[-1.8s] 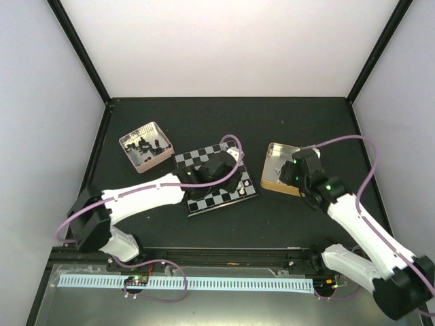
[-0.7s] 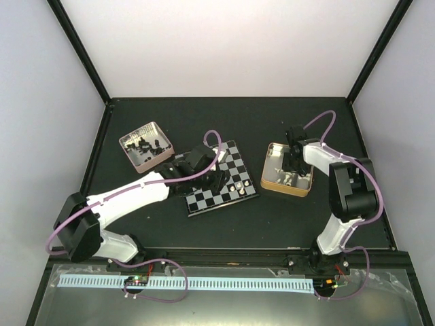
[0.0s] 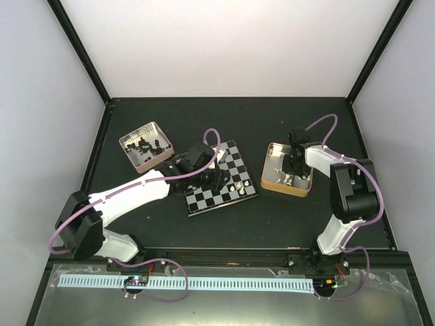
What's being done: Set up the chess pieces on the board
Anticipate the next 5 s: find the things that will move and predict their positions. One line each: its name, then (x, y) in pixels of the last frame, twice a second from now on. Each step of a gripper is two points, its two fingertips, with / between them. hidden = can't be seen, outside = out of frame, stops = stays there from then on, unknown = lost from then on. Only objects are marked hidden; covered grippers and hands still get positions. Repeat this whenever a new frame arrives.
tall white chess piece: (289, 176) (266, 161) (244, 166) (235, 172) (232, 175) (230, 175) (216, 184) hidden hidden hidden hidden
left gripper: (230, 177)/(226, 186) (231, 167)/(228, 173) (235, 163)/(233, 168) (236, 166)/(234, 171) (235, 168)/(233, 174) (235, 170)/(233, 174) (218, 180)/(216, 185) (220, 190)/(216, 194) (220, 196)/(216, 199) stops
right gripper: (286, 175)/(291, 175) (265, 162)/(267, 164) (244, 166)/(244, 170) (236, 171)/(236, 175) (232, 173)/(233, 177) (232, 171)/(231, 179) (240, 162)/(240, 170) (252, 167)/(254, 177) (258, 169)/(261, 181) stops

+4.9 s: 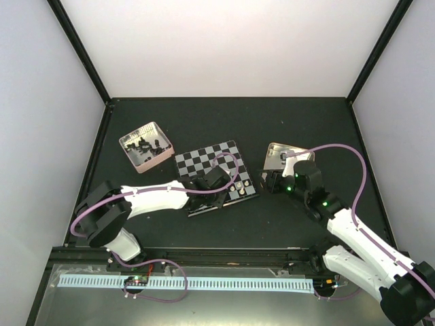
left gripper: (221, 196)/(217, 200) (220, 197)/(215, 200) (222, 194)/(216, 200) (213, 189)/(209, 197) (205, 184)/(201, 194) (201, 182)/(198, 192) (203, 183)/(200, 193) (205, 184)/(202, 194) (210, 184)/(206, 193) (212, 184)/(209, 192) (213, 183)/(210, 192)
right gripper: (258, 170)/(260, 181) (258, 170)/(260, 181) (259, 170)/(262, 181) (266, 173)/(268, 182) (272, 175)/(275, 184) (276, 177)/(279, 184) (274, 173)/(277, 180) (273, 168)/(278, 174) (274, 164)/(279, 170) (275, 163)/(281, 168) (281, 167)/(287, 170)

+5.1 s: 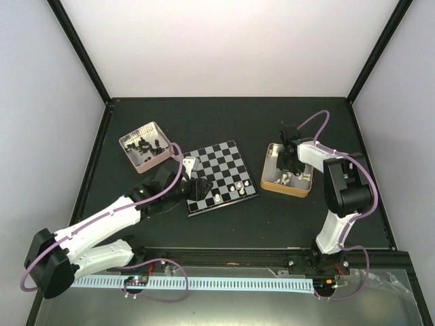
white chess bishop: (288, 173) hidden (249, 176) (241, 177) (233, 178) (227, 181) hidden hidden hidden hidden hidden
left gripper: (213, 183)/(210, 192) (215, 183)/(211, 192) (230, 181)/(225, 191) (229, 182)/(226, 189) (228, 182)/(226, 187) (227, 184)/(225, 187) (231, 195)/(227, 197) (230, 195)/(225, 197) stops
right gripper: (281, 170)/(287, 172) (279, 154)/(282, 158) (250, 170)/(251, 176) (246, 169)/(249, 177) (243, 168)/(247, 179) (243, 166)/(248, 179) (271, 169)/(271, 182) (279, 171)/(277, 184) stops

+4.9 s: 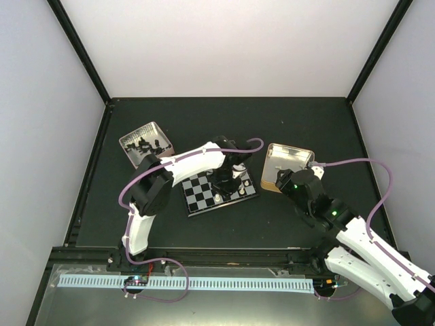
left gripper: (228, 194)/(223, 196) (228, 192)/(223, 194) (227, 192)/(222, 194) (227, 193)/(222, 195) (227, 195)/(222, 197) (227, 195)/(222, 197) (228, 194)/(221, 196) (232, 177)/(225, 180) (226, 162)/(222, 168) (222, 151)/(219, 160) (221, 149)/(219, 158)
right gripper: (279, 171)/(276, 184) (279, 171)/(276, 184) (279, 171)/(276, 185) (279, 172)/(276, 185) (279, 172)/(275, 185) (279, 172)/(275, 185) (279, 172)/(275, 185) (280, 166)/(277, 178) (278, 167)/(281, 174) (275, 168)/(282, 170) (275, 167)/(282, 169)

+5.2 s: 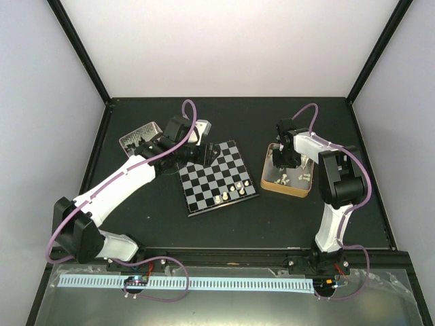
white chess pawn: (281, 168) (282, 170) (274, 162) (246, 156) (227, 164) (225, 164) stops
left gripper: (221, 149)/(219, 158) (221, 150)/(219, 158) (222, 153)/(220, 160) (224, 159)/(222, 163) (227, 158)/(225, 164) (229, 157)/(227, 163) (228, 158)/(226, 164) stops
right gripper: (276, 166)/(283, 168) (278, 168)/(283, 169) (272, 161)/(275, 163) (246, 155)/(247, 160) (227, 164)/(228, 167) (225, 163)/(226, 167) stops

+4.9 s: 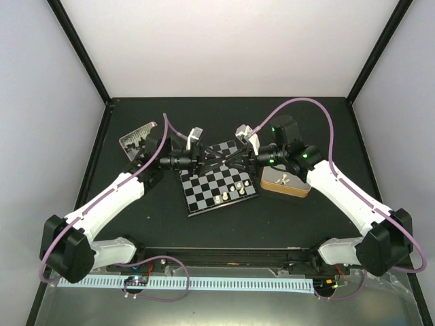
white chess pawn: (224, 162) (224, 162) (224, 163) (215, 172) hidden hidden hidden hidden (222, 189) stops
left gripper: (225, 157)/(224, 165) (225, 158)/(225, 164) (225, 160)/(224, 164) (215, 168)/(214, 173) (218, 180)/(216, 183) (226, 188)/(221, 190) (225, 188)/(220, 190) (226, 187)/(220, 190) (220, 175)/(214, 179) (206, 165)/(203, 172) (205, 164)/(202, 171)
right gripper: (224, 160)/(225, 164) (224, 160)/(224, 164) (228, 158)/(226, 166) (241, 150)/(242, 161) (260, 148)/(261, 159) (267, 151)/(267, 162) (265, 151)/(264, 162) (264, 151)/(264, 162) (272, 147)/(271, 158) (272, 145)/(273, 154) (270, 145)/(271, 154)

